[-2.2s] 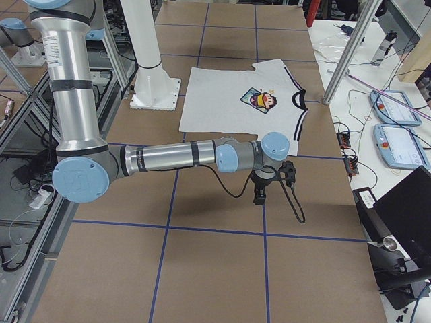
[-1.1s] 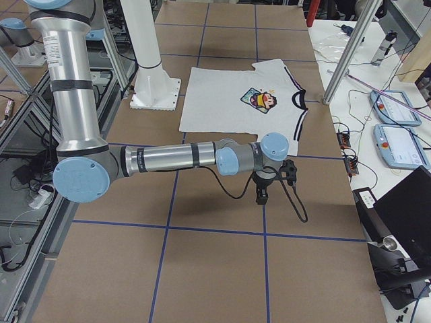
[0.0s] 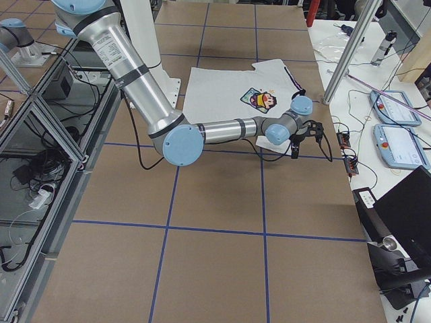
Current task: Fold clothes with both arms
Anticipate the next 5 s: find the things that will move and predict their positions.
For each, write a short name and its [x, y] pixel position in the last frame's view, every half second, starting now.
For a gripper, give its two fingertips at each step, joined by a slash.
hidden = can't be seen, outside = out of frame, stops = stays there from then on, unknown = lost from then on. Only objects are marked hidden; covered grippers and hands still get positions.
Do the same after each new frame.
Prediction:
robot's left gripper: outside/[246, 0] outside/[246, 1] outside/[246, 1] outside/[246, 1] outside/[245, 1] outside/[245, 1] outside/[245, 1] outside/[245, 1] outside/[245, 1] outside/[249, 2] [262, 15]/[261, 19]
robot's right gripper: [293, 143]/[293, 159] [299, 143]/[295, 158] [297, 146]/[292, 159] [296, 150]/[293, 159] [297, 149]/[295, 155] [297, 148]/[296, 148] [290, 131]/[290, 131] [289, 106]/[289, 106] [290, 109]/[290, 109] [292, 105]/[290, 109] [285, 93]/[278, 105]

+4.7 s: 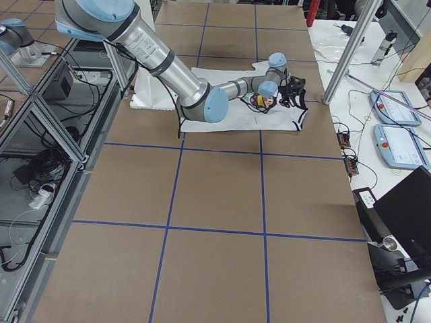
robot's left gripper: [255, 1]/[253, 5] [264, 24]/[265, 28] [269, 46]/[271, 50] [271, 51]/[274, 55] [274, 54]/[276, 58] [275, 58]/[277, 62] [275, 60]/[277, 63] [277, 61]/[278, 63] [280, 60]/[280, 61] [279, 69]/[279, 69] [280, 78]/[280, 78]
robot's right gripper: [292, 100]/[288, 107] [280, 93]/[273, 106] [272, 94]/[265, 108] [272, 94]/[265, 108] [272, 95]/[264, 109] [271, 96]/[263, 109] [270, 96]/[263, 110] [269, 97]/[261, 111] [268, 99]/[260, 112] [267, 100]/[260, 114] [266, 102]/[259, 116]

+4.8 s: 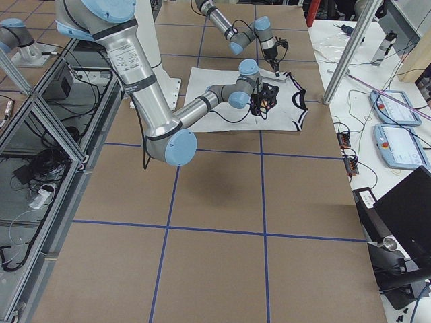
robot's left gripper: [278, 77]/[278, 77] [284, 79]/[284, 79] [284, 76]/[286, 78] [267, 64]/[270, 66] [259, 59]/[261, 61] [258, 60]/[261, 61] [258, 60]/[260, 61] [258, 60]/[260, 61] [258, 61]/[261, 62] [258, 61]/[260, 63] [249, 62]/[252, 63]
robot's right gripper: [266, 102]/[259, 115] [266, 102]/[259, 116] [266, 102]/[258, 115] [244, 110]/[236, 123] [212, 113]/[202, 124] [194, 116]/[183, 125] [190, 120]/[178, 128] [186, 125]/[175, 132] [184, 128]/[178, 132] [181, 128]/[181, 128] [178, 125]/[178, 125]

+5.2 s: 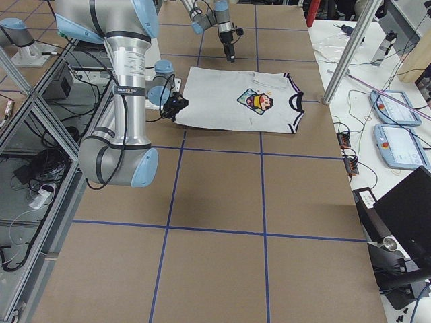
white printed T-shirt: [239, 101] [235, 102] [235, 102] [235, 102] [235, 102] [236, 102] [240, 102] [249, 102] [257, 103] [261, 103] [265, 103]
robot's left gripper: [232, 62]/[236, 63] [203, 65]/[208, 68] [191, 66]/[196, 70] [188, 68]/[191, 72] [187, 69]/[190, 72] [187, 68]/[188, 69] [197, 58]/[197, 58] [235, 60]/[235, 60] [261, 61]/[261, 61] [275, 64]/[275, 64] [280, 65]/[280, 65]
robot's right gripper: [175, 122]/[174, 122] [168, 122]/[168, 122] [168, 121]/[168, 121] [169, 120]/[168, 120] [169, 119]/[168, 119] [169, 117]/[168, 118] [186, 113]/[185, 113] [223, 111]/[223, 111] [259, 117]/[259, 117] [282, 125]/[281, 125] [286, 128]/[285, 129]

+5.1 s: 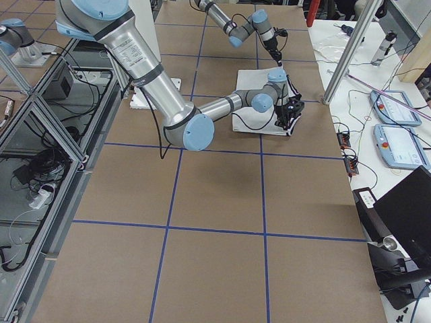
white printed T-shirt: [265, 103] [266, 103] [266, 103] [266, 103] [266, 103] [265, 103] [253, 107] [241, 111] [228, 114] [211, 115] [206, 116]
robot's left gripper: [280, 66]/[280, 66] [282, 68]/[282, 68] [281, 67]/[283, 69] [279, 64]/[284, 67] [279, 64]/[284, 66] [278, 64]/[283, 66] [278, 64]/[283, 66] [277, 63]/[282, 66] [261, 63]/[265, 63] [233, 67]/[238, 67] [216, 77]/[223, 79]
robot's right gripper: [286, 129]/[286, 129] [287, 134]/[287, 134] [291, 123]/[287, 127] [265, 112]/[254, 124] [245, 120]/[233, 130] [243, 123]/[233, 132] [238, 125]/[237, 126] [218, 119]/[218, 120] [170, 114]/[169, 115] [167, 105]/[158, 112] [194, 94]/[181, 104]

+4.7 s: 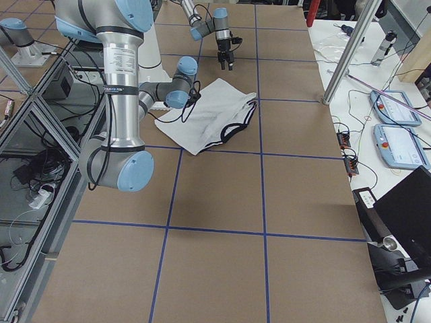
white printed T-shirt: [206, 116] [206, 116] [206, 116] [206, 116] [206, 116] [219, 111] [233, 106] [244, 103] [248, 102] stops
robot's left gripper: [226, 69]/[232, 70] [215, 78]/[222, 81] [216, 81]/[222, 83] [220, 83]/[221, 83] [222, 82]/[222, 82] [230, 78]/[230, 78] [255, 70]/[255, 70] [282, 77]/[282, 77] [289, 77]/[290, 78] [282, 73]/[287, 73] [280, 73]/[285, 73]
robot's right gripper: [177, 99]/[166, 108] [196, 94]/[184, 104] [197, 95]/[185, 105] [197, 96]/[184, 106] [197, 97]/[185, 107] [197, 98]/[184, 108] [199, 99]/[187, 108] [208, 98]/[195, 109] [216, 97]/[204, 107] [216, 100]/[204, 110] [215, 106]/[202, 114]

